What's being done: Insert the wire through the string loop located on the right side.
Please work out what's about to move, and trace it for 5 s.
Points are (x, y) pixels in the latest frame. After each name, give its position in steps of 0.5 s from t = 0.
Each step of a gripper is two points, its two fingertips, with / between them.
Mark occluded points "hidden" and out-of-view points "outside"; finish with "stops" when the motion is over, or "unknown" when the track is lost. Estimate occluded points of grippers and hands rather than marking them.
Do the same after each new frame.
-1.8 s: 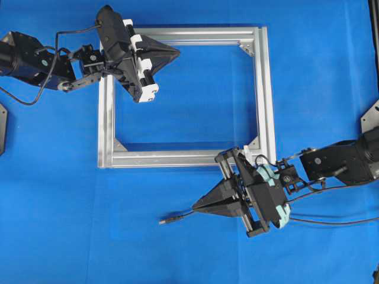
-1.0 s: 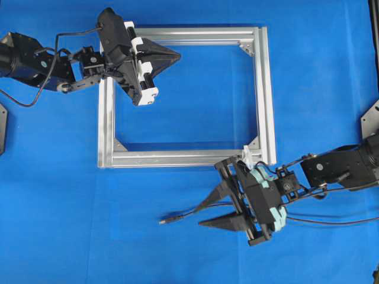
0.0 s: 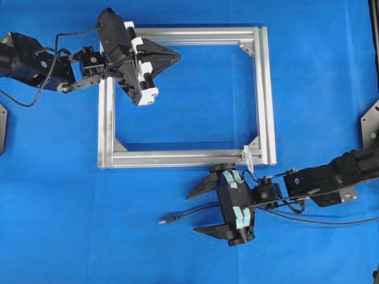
black wire with plug: (269, 213) (268, 213) (268, 215) (269, 216) (269, 216) (269, 216) (269, 216) (282, 207) (300, 194) (322, 180) (320, 162)
robot's right gripper: (189, 232)/(183, 200) (186, 227)/(183, 205) (184, 217)/(184, 216) (188, 219)/(187, 218) (188, 220)/(188, 219) (188, 220)/(188, 219) (188, 220)/(188, 219) (195, 218)/(195, 217) (252, 200)/(252, 199) (297, 185)/(297, 184) (293, 171)/(293, 170)

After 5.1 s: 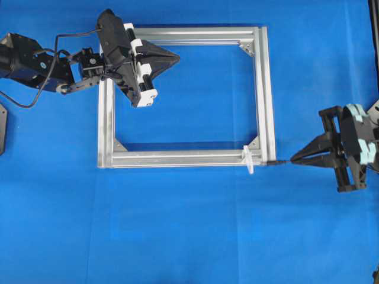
black wire with plug: (320, 157) (319, 156) (319, 156) (319, 156) (315, 157) (310, 158) (303, 161) (299, 162) stops
robot's left gripper: (176, 59)/(176, 61) (175, 59)/(176, 61) (175, 59)/(176, 61) (175, 59)/(176, 61) (175, 59)/(176, 61) (175, 59)/(176, 61) (175, 59)/(176, 62) (178, 66)/(178, 69) (179, 152)/(179, 154) (179, 174)/(179, 177) (224, 162)/(224, 165)
robot's right gripper: (291, 164)/(291, 163) (289, 157)/(289, 156) (289, 156)/(289, 155) (288, 156)/(288, 155) (288, 156)/(288, 155) (276, 157)/(276, 156) (249, 160)/(249, 159) stops

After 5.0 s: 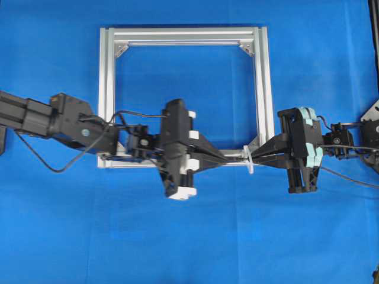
black wire with plug: (299, 162) (299, 162) (299, 162) (299, 162) (299, 162) (299, 162) (299, 162) (299, 163) (299, 162) (295, 162) (270, 169)
robot's left gripper: (224, 162)/(224, 165) (233, 161)/(233, 164) (232, 144)/(233, 182) (230, 148)/(231, 184) (232, 150)/(233, 185) (230, 150)/(231, 185) (229, 153)/(231, 186) (230, 163)/(230, 168) (230, 162)/(231, 167) (226, 161)/(226, 167) (175, 158)/(175, 164)
robot's right gripper: (247, 160)/(247, 159) (247, 160)/(247, 159) (247, 160)/(247, 159) (247, 160)/(247, 159) (247, 160)/(247, 159) (247, 161)/(247, 160) (247, 160)/(247, 159) (247, 161)/(247, 160) (248, 161)/(248, 160) (253, 180)/(251, 143) (257, 179)/(254, 144)

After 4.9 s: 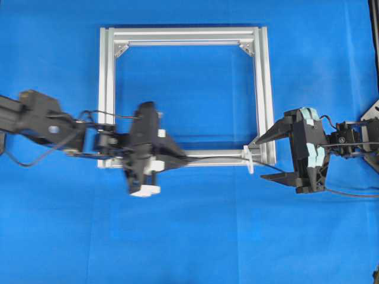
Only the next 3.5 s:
black wire with plug: (275, 169) (246, 169) (230, 166) (228, 165) (238, 161) stops
robot's left gripper: (188, 160)/(188, 165) (122, 153)/(122, 159) (84, 152)/(83, 158) (83, 154)/(82, 160) (83, 142)/(77, 173) (87, 141)/(80, 174) (84, 135)/(76, 169) (84, 134)/(76, 169)
robot's right gripper: (257, 179)/(254, 144) (257, 179)/(254, 144) (254, 179)/(252, 144) (254, 179)/(251, 144) (253, 180)/(251, 144) (260, 181)/(255, 143) (265, 179)/(260, 140) (265, 179)/(260, 140)

